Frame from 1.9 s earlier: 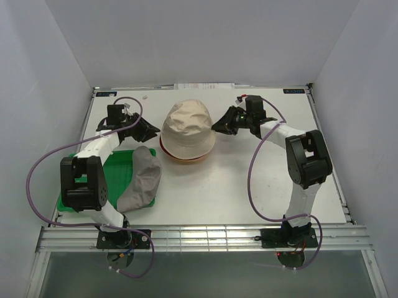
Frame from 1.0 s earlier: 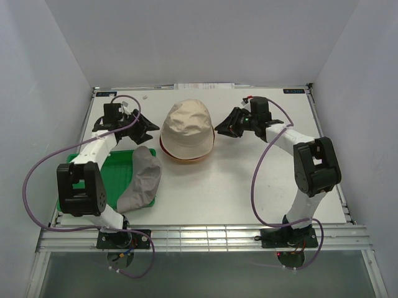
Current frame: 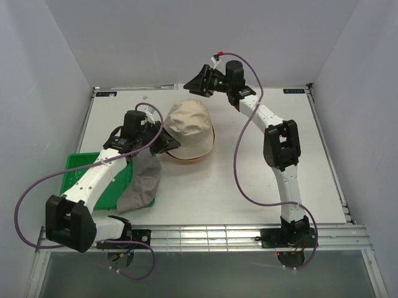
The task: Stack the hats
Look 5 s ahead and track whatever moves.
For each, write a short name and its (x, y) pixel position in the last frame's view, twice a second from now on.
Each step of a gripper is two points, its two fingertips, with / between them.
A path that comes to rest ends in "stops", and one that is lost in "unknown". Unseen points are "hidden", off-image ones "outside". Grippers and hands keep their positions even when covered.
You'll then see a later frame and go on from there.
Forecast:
robot's left gripper: (178, 145)/(179, 144) (177, 146)/(179, 145) (172, 136)/(174, 134) (170, 125)/(173, 123) (167, 119)/(171, 114) (156, 127)/(162, 121) (159, 136)/(165, 129) (162, 135)/(166, 129) (163, 136)/(166, 131) (165, 135)/(165, 135) (162, 136)/(166, 132)
robot's right gripper: (185, 87)/(190, 91) (191, 106)/(196, 109) (199, 108)/(204, 110) (206, 116)/(211, 119) (210, 120)/(215, 124) (217, 120)/(223, 125) (218, 126)/(222, 132) (217, 126)/(220, 131) (216, 127)/(219, 132) (218, 132)/(218, 132) (218, 133)/(218, 133)

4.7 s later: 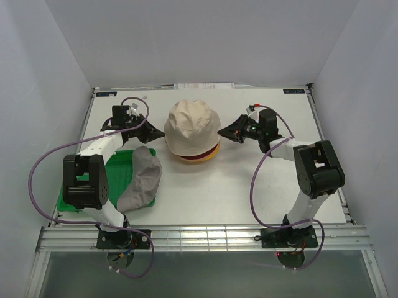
robot's left gripper: (164, 134)/(164, 134) (161, 137)/(167, 130) (165, 136)/(168, 131) (167, 133)/(167, 133) (165, 135)/(165, 135) (165, 136)/(165, 136) (159, 134)/(163, 129) (144, 125)/(153, 118) (136, 153)/(148, 149) (143, 164)/(158, 161) (150, 174)/(165, 174)
robot's right gripper: (218, 132)/(218, 132) (218, 133)/(218, 133) (217, 133)/(217, 133) (217, 134)/(217, 134) (217, 135)/(217, 135) (217, 136)/(217, 136) (216, 131)/(219, 135) (220, 126)/(225, 132) (227, 127)/(232, 132) (229, 135)/(235, 139) (229, 135)/(236, 139)

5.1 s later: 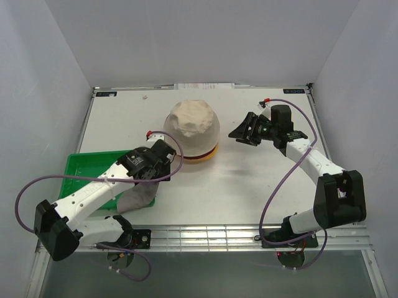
grey bucket hat: (141, 182) (139, 183) (149, 177) (154, 147) (188, 110) (209, 92) (204, 86) (206, 87) stops
robot's left gripper: (149, 175)/(164, 175) (147, 175)/(156, 175) (153, 170)/(153, 170) (149, 121)/(149, 121) (183, 69)/(183, 69) (208, 56)/(208, 56) (203, 53)/(203, 53) (205, 51)/(205, 51) (206, 54)/(206, 54) (207, 54)/(207, 54) (208, 58)/(208, 58)
robot's right gripper: (229, 135)/(236, 139) (229, 138)/(236, 142) (230, 137)/(236, 141) (228, 115)/(234, 118) (213, 100)/(216, 105) (215, 91)/(211, 101) (215, 91)/(211, 101) (217, 90)/(211, 102) (220, 92)/(211, 103) (217, 94)/(209, 106) (217, 94)/(210, 104)

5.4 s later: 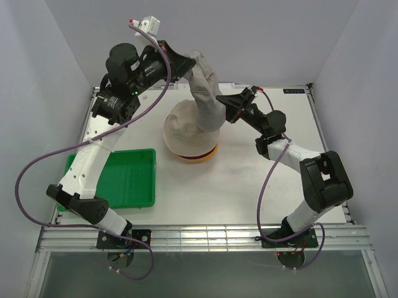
grey bucket hat: (206, 93) (195, 98) (186, 110) (182, 109) (179, 108) (180, 110) (185, 110) (190, 113) stops
robot's left gripper: (194, 60)/(194, 60) (183, 72)/(183, 72) (176, 91)/(176, 91) (171, 92)/(171, 92) (166, 95)/(166, 95) (177, 98)/(177, 98) (187, 93)/(187, 93) (191, 96)/(191, 96) (192, 95)/(192, 95) (195, 97)/(195, 97) (193, 101)/(193, 101)
robot's right gripper: (216, 96)/(212, 101) (202, 85)/(202, 88) (190, 108)/(191, 110) (186, 103)/(188, 105) (184, 104)/(186, 105) (189, 98)/(191, 100) (201, 100)/(203, 102) (207, 104)/(213, 110) (214, 109)/(218, 119) (215, 113)/(216, 121) (215, 117)/(216, 124)

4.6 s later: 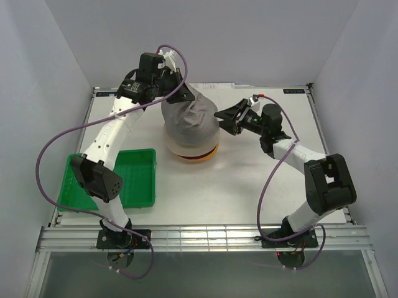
grey bucket hat: (190, 116) (190, 117) (190, 117) (191, 119) (191, 120) (191, 120) (192, 120) (192, 120) (192, 120) (192, 120) (192, 125)
robot's left gripper: (195, 98)/(195, 98) (192, 100)/(192, 100) (192, 99)/(192, 99) (188, 97)/(192, 96) (157, 87)/(167, 82) (150, 112)/(155, 104) (157, 122)/(160, 114) (163, 122)/(165, 114) (165, 120)/(166, 116) (165, 121)/(165, 121) (164, 129)/(164, 129)
robot's right gripper: (215, 114)/(216, 122) (215, 118)/(216, 125) (215, 119)/(215, 121) (215, 125)/(215, 125) (215, 127)/(215, 127) (216, 128)/(216, 128) stops

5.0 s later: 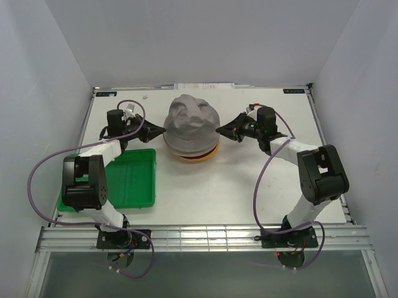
robot's left gripper: (164, 130)/(164, 130) (163, 131)/(163, 131) (162, 131)/(162, 131) (162, 130)/(162, 130) (154, 130)/(158, 127) (155, 131)/(159, 125) (163, 145)/(167, 137) (176, 151)/(180, 143) (176, 147)/(177, 144) (175, 142)/(175, 142) (165, 132)/(165, 132)
robot's right gripper: (217, 130)/(217, 130) (217, 132)/(217, 132) (217, 134)/(217, 134) (217, 134)/(217, 134) (218, 136)/(218, 136) (219, 138)/(220, 138) (218, 140)/(218, 141) (216, 139)/(216, 140) (216, 138)/(217, 139) (223, 130)/(224, 132) (220, 115)/(222, 119)

